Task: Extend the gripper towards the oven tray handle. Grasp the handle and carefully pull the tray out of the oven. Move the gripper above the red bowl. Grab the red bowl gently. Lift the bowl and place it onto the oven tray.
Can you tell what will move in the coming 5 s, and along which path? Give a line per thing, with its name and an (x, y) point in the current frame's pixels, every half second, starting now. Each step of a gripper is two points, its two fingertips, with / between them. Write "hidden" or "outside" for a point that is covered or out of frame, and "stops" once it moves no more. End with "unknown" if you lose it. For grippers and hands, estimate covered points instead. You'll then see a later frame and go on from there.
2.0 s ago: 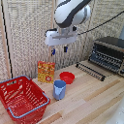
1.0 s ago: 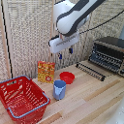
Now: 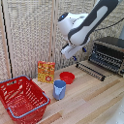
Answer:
black oven tray: (112, 55) (112, 55) (112, 55) (112, 55) (112, 55) (112, 55) (112, 55) (112, 55) (112, 55) (111, 55) (110, 56)
gripper: (86, 52)/(77, 59) (90, 54)/(83, 62) (98, 53)/(91, 61) (105, 51)/(98, 59) (110, 53)/(104, 61) (115, 56)/(107, 63) (117, 56)/(109, 63) (118, 57)/(113, 62) (118, 57)/(116, 59) (116, 59)/(115, 60) (111, 61)/(110, 61)

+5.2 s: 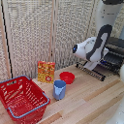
black oven tray: (109, 56) (105, 58) stops
gripper: (108, 62)/(107, 62) (100, 64)/(100, 65) (99, 60)/(96, 64) (98, 52)/(92, 60) (95, 51)/(88, 59) (93, 52)/(83, 58) (86, 55)/(75, 59) (82, 64)/(72, 66) (81, 73)/(71, 75) (82, 78)/(72, 79) (81, 78)/(72, 80)

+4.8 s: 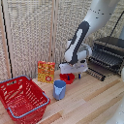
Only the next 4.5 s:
red bowl: (67, 78) (67, 78) (66, 77) (69, 68) (72, 59) (77, 53) (87, 52) (96, 51) (100, 53) (101, 53)
gripper: (82, 78)/(72, 79) (79, 79)/(74, 79) (76, 77)/(75, 78) (76, 70)/(76, 70) (79, 59)/(79, 59) (87, 51)/(86, 51) (98, 49)/(97, 49) (106, 52)/(106, 52) (111, 54)/(111, 54) (113, 54)/(112, 54)

